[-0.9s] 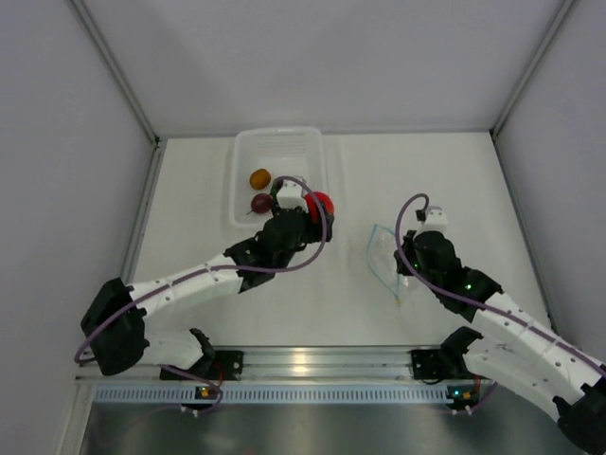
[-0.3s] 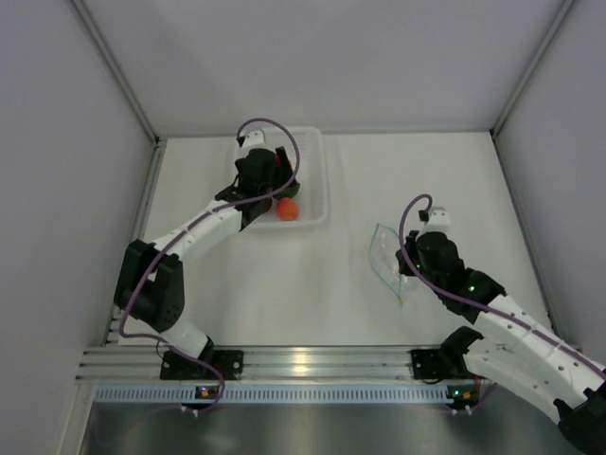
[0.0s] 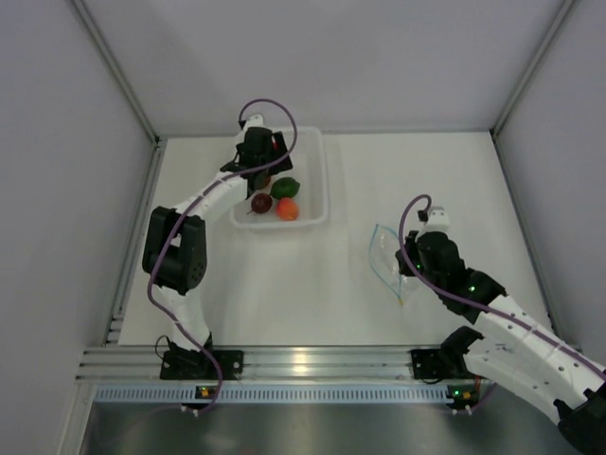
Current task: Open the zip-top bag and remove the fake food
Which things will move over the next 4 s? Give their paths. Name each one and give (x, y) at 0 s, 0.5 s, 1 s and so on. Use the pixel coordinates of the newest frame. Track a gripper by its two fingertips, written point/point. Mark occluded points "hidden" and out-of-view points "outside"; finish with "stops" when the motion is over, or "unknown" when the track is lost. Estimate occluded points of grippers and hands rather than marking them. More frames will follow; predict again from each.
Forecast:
red apple: (268, 147) (288, 154) (298, 157) stops
clear zip-top bag with blue seal: (395, 263) (395, 264) (404, 251) (416, 240) (425, 231) (417, 232) (412, 231) stops
robot's left gripper: (263, 168)/(287, 161) (267, 170)/(294, 163) (253, 159)/(282, 150) (218, 196)/(251, 186) (190, 218)/(226, 209) (181, 239)/(217, 230) (165, 240)/(202, 229) (146, 246)/(186, 239) (146, 254)/(185, 248)
robot's right gripper: (398, 253)/(398, 253) (397, 253)/(397, 253) (414, 226)/(415, 226) (436, 207)/(437, 207) (416, 220)/(433, 218) (402, 201)/(438, 204) (421, 213)/(462, 215) (453, 237)/(496, 239) (463, 245)/(507, 247)

